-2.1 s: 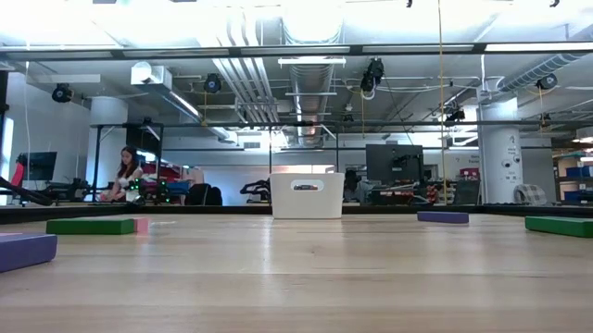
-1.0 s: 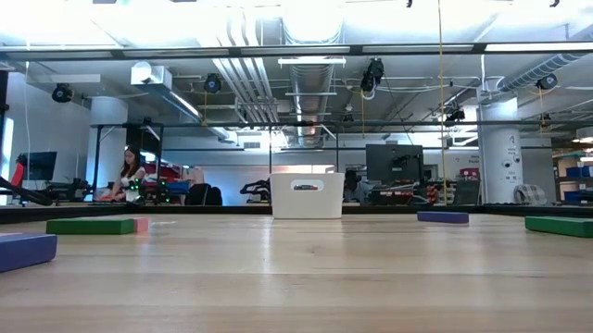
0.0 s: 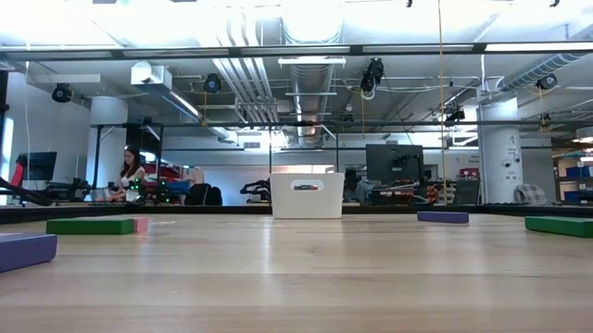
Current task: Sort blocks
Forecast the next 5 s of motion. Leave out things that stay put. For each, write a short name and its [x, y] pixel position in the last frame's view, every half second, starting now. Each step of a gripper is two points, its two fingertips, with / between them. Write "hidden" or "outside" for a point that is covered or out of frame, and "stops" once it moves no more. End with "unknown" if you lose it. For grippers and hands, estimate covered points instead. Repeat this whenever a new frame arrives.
left gripper: outside outside outside [334, 33]/[348, 19] [322, 50]/[334, 37] [381, 64]/[395, 54] [391, 103]/[413, 89] [387, 117]/[407, 102] [384, 144]/[404, 127] [419, 181]/[435, 163] [450, 178]/[463, 164]
right gripper: outside outside outside [443, 19]/[453, 0] [434, 30]/[447, 0] [437, 26]/[448, 0] [440, 20]/[452, 0] [436, 19]/[448, 0] outside outside outside

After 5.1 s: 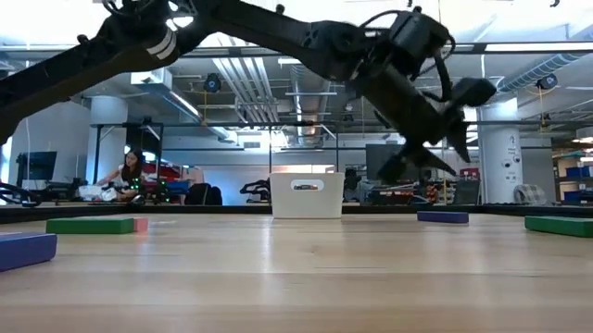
purple block: [443, 217] [443, 217] [443, 217] [442, 217] [440, 217] [427, 218] [421, 218] stops
left gripper: [456, 176]/[468, 163] [448, 189]/[457, 180] [439, 203]/[447, 197] [434, 213]/[439, 211] [437, 211]/[442, 211] [429, 210]/[434, 208] [412, 211]/[420, 208] [399, 213]/[417, 200] [393, 218]/[419, 200] [412, 212]/[427, 202] [424, 210]/[430, 207]

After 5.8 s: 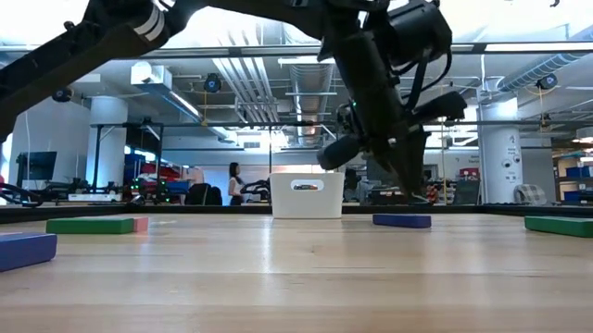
purple block: [402, 221] [402, 221] [402, 221] [402, 221] [402, 221] [401, 221] [376, 210] [335, 191] [294, 172] hidden hidden
left gripper: [410, 199]/[420, 195] [421, 164]/[433, 146] [387, 185]/[393, 181] [384, 200]/[397, 197] [386, 218]/[401, 214] [388, 225]/[399, 220] [364, 214]/[372, 210] [324, 193]/[330, 190] [284, 173]/[289, 171] [292, 172]/[295, 169] [295, 98]/[302, 86]
right gripper: outside outside outside outside [434, 2]/[408, 0] [432, 2]/[407, 0] [430, 6]/[403, 0] [427, 11]/[400, 0] [423, 17]/[396, 0] [420, 26]/[392, 2] [423, 31]/[397, 6]

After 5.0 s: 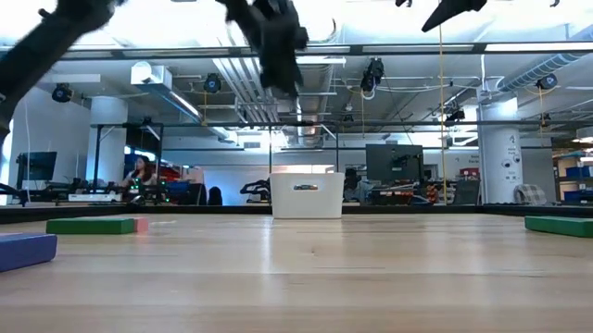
left gripper: [295, 98]/[302, 86] [281, 24]/[289, 9] [236, 8]/[249, 0] [215, 20]/[231, 2] [205, 27]/[222, 7] [200, 31]/[218, 9] [202, 28]/[221, 6] stops
right gripper: [423, 31]/[397, 6] [428, 24]/[414, 0] [452, 31]/[463, 2] [481, 69]/[523, 30] [509, 111]/[567, 93] [521, 147]/[591, 145] [512, 173]/[591, 181] [518, 192]/[591, 204] [521, 201]/[590, 215] [526, 210]/[589, 223] [536, 223]/[591, 233]

